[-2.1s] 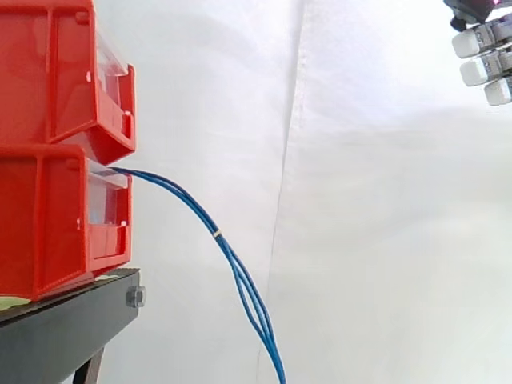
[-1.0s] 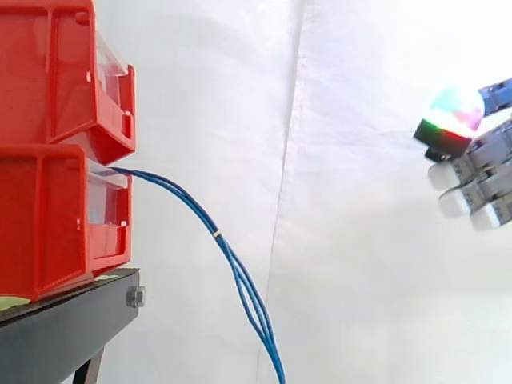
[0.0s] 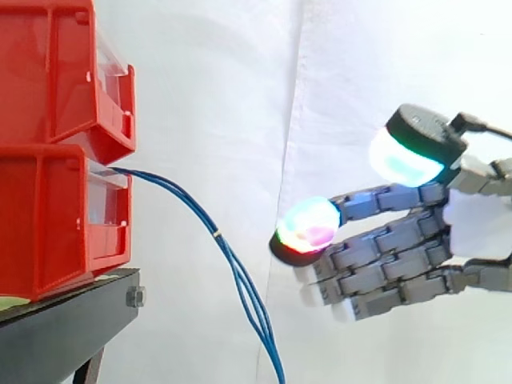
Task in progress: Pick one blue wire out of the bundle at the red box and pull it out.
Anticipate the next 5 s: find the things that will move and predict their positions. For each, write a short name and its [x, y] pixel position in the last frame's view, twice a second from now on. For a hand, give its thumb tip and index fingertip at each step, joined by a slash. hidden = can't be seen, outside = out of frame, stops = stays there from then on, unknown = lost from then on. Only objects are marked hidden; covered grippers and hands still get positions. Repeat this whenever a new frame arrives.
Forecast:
blue wire: [227, 246] [227, 246] [227, 246] [237, 243] [263, 234] [281, 224] [282, 221] [279, 220] [277, 219] [280, 220] [284, 221]
blue wire: [229, 246] [229, 246] [229, 246] [238, 243] [265, 233] [283, 224] [284, 221] [281, 220] [280, 219] [283, 220] [287, 221]
blue wire: [225, 249] [225, 249] [225, 249] [234, 246] [260, 237] [277, 227] [276, 224] [270, 225] [266, 225] [269, 224] [274, 223]
five-fingered robot hand: [389, 160]/[297, 228] [345, 185]/[256, 250] [301, 210]/[216, 271] [276, 204]/[199, 264] [261, 193]/[208, 237] [253, 185]/[218, 222] [252, 182]/[221, 218] [251, 185]/[223, 218] [251, 188]/[227, 219] [255, 190]/[232, 219] [260, 193]/[241, 222]

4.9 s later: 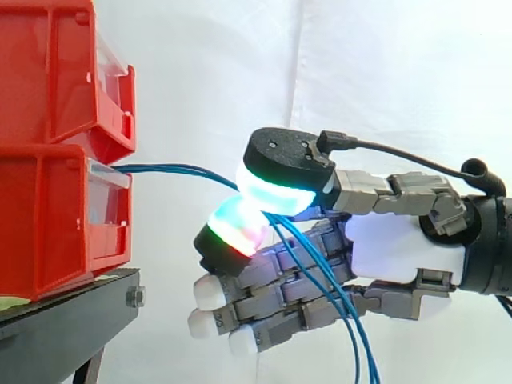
blue wire: [282, 221] [291, 221] [299, 221] [304, 220] [303, 219] [302, 221] stops
blue wire: [285, 221] [294, 222] [303, 223] stops
blue wire: [272, 223] [283, 222] [294, 221] [300, 219] [297, 216] [288, 218] [273, 222] stops
five-fingered robot hand: [258, 192]/[237, 220] [271, 195]/[258, 229] [285, 198]/[279, 238] [292, 196]/[292, 243] [288, 184]/[292, 243] [288, 188]/[291, 242] [292, 205]/[289, 241] [296, 210]/[289, 241] [300, 214]/[288, 241] [294, 205]/[289, 240] [288, 197]/[290, 240]

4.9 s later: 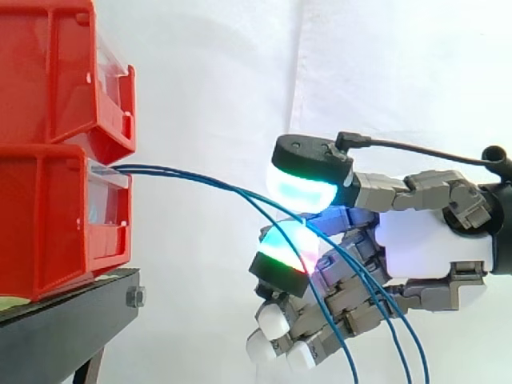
blue wire: [306, 223] [307, 229] [303, 225] [303, 222] [308, 229] [308, 229] [316, 223] [312, 227] [307, 224] [309, 220] [313, 218]
blue wire: [271, 220] [262, 228] [267, 224] [270, 221] [265, 222] [264, 223] [265, 224] [267, 222] [268, 221] [271, 219] [274, 218]
five-fingered robot hand: [287, 194]/[290, 239] [290, 206]/[290, 242] [290, 203]/[288, 238] [294, 194]/[287, 237] [294, 205]/[287, 237] [294, 208]/[286, 237] [292, 200]/[284, 229] [290, 202]/[278, 230] [299, 213]/[282, 229] [297, 198]/[284, 227] [289, 186]/[286, 226]

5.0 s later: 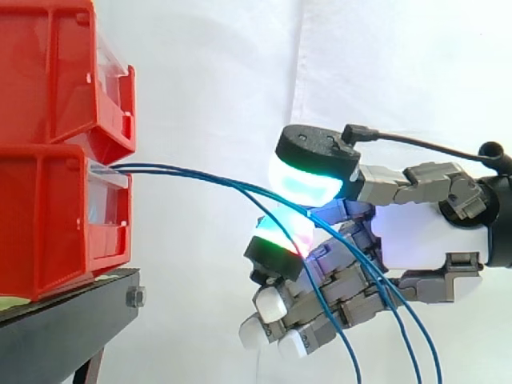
blue wire: [306, 214] [312, 215] [318, 214] [330, 192] [321, 203] [312, 213] [309, 213] stops
blue wire: [313, 218] [322, 218] [326, 215] [347, 198] [325, 208] [302, 218] [271, 227] [237, 236] [227, 240] stops
blue wire: [274, 218] [270, 222] [266, 222] [233, 229] [236, 228] [239, 228] [238, 231] [235, 235] stops
five-fingered robot hand: [289, 186]/[286, 226] [288, 191]/[289, 226] [288, 190]/[292, 225] [282, 158]/[282, 194] [282, 172]/[273, 203] [282, 186]/[263, 212] [279, 186]/[264, 214] [276, 182]/[267, 214] [276, 165]/[269, 214] [280, 157]/[269, 214] [284, 174]/[269, 214]

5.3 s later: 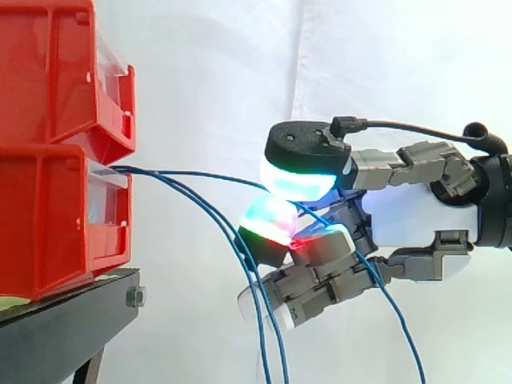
blue wire: [307, 210] [311, 207] [321, 196] [338, 160] [335, 135] [337, 144] [336, 142] [331, 141] stops
five-fingered robot hand: [281, 182]/[269, 213] [278, 175]/[266, 205] [279, 160]/[266, 189] [300, 128]/[288, 157] [338, 124]/[326, 153] [343, 133]/[331, 161] stops

